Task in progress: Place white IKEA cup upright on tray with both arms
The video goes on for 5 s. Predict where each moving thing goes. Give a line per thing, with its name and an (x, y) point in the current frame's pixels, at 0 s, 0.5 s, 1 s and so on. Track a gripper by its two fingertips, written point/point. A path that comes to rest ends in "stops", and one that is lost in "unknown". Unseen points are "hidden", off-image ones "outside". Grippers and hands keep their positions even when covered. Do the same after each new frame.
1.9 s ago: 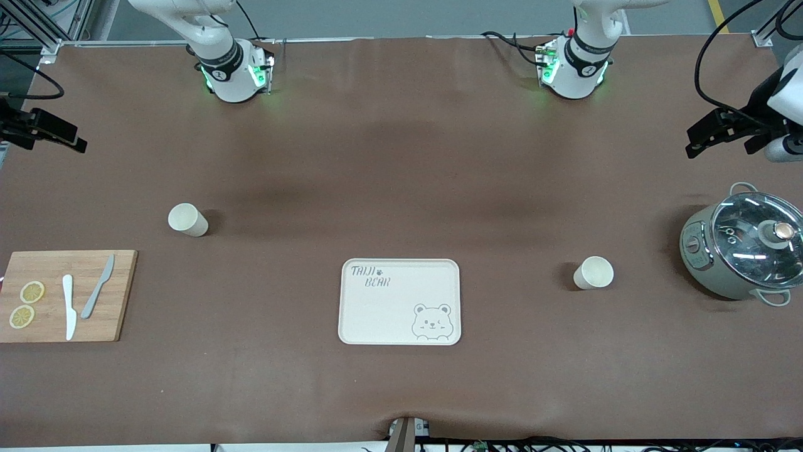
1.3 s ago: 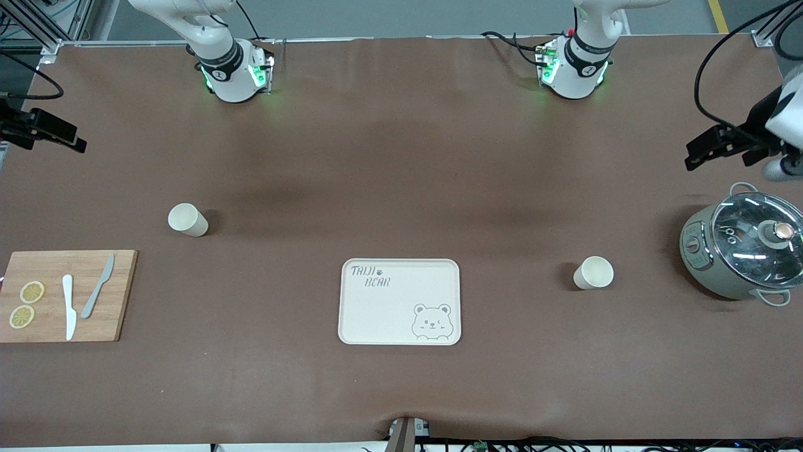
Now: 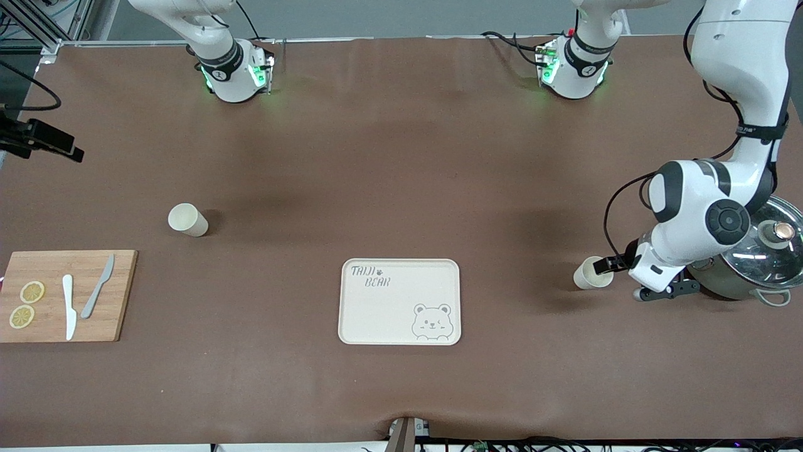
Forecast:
white cup: (593, 272) (590, 272) (581, 273) (535, 276) (465, 270) (437, 268) stops
robot's left gripper: (598, 272)/(631, 266) (597, 270)/(610, 267) (595, 274)/(597, 274) (549, 277)/(550, 277) (473, 267)/(474, 267) (445, 266)/(446, 265) (442, 281)/(456, 276) (478, 282)/(514, 268) (592, 258)/(635, 247) (682, 238)/(727, 228) (711, 195)/(761, 185)
robot's right gripper: (33, 155)/(81, 158) (49, 175)/(95, 179) (59, 197)/(97, 205) (84, 203)/(114, 218) (114, 204)/(147, 215) (137, 213)/(169, 221) (139, 226)/(172, 228) (151, 220)/(183, 221) (165, 222)/(197, 222) (170, 216)/(201, 216) (171, 220)/(193, 221)

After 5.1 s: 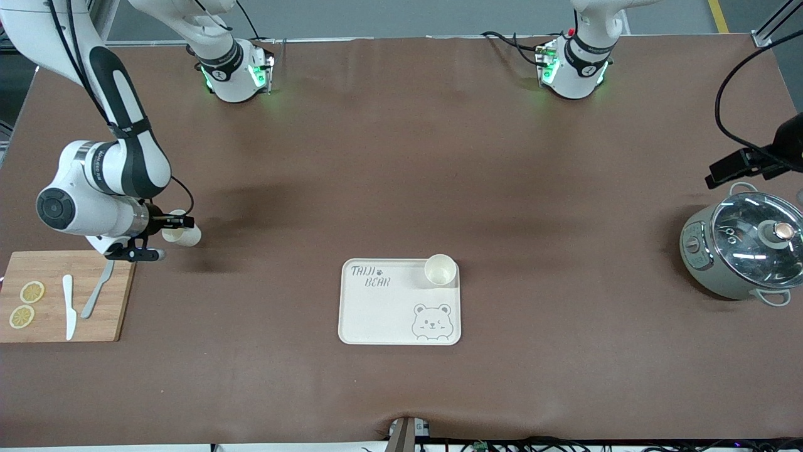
white cup: (181, 230) (208, 254) (263, 264) (318, 275) (361, 268) (358, 277) stops
robot's left gripper: (710, 182)/(761, 173) (688, 160)/(742, 154) (693, 161)/(747, 156) (700, 161)/(754, 156) (697, 161)/(751, 156) (699, 160)/(754, 156) (697, 164)/(751, 160) stops
robot's right gripper: (168, 224)/(191, 225) (195, 246)/(218, 247) (248, 264)/(271, 268) (305, 269)/(326, 279) (361, 255)/(379, 270) (353, 268)/(369, 284) (348, 267)/(371, 290) (339, 268)/(364, 292) (257, 257)/(280, 289) (190, 240)/(210, 275) (120, 231)/(139, 266)

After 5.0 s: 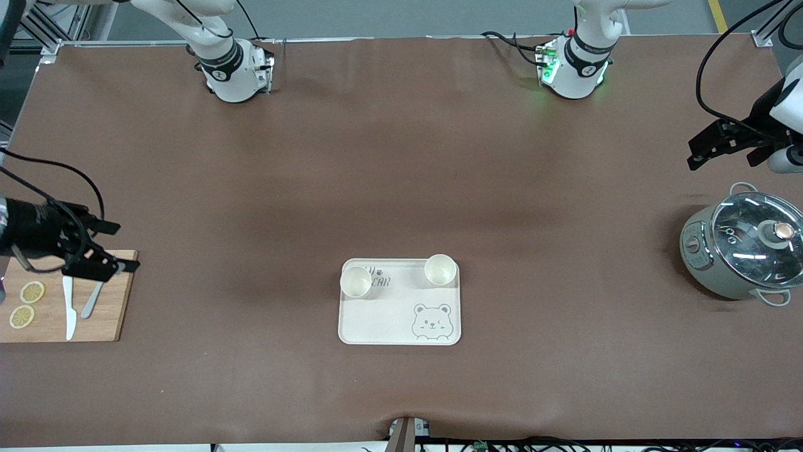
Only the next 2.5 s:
robot's left gripper: (693, 166)/(747, 162) (693, 166)/(748, 162) (690, 167)/(744, 164) (682, 169)/(735, 167) (680, 155)/(736, 153) (690, 146)/(746, 143)
robot's right gripper: (120, 231)/(139, 266) (49, 187)/(96, 193) (66, 177)/(119, 174) (54, 166)/(106, 164) (45, 157)/(99, 155) (46, 156)/(99, 154)

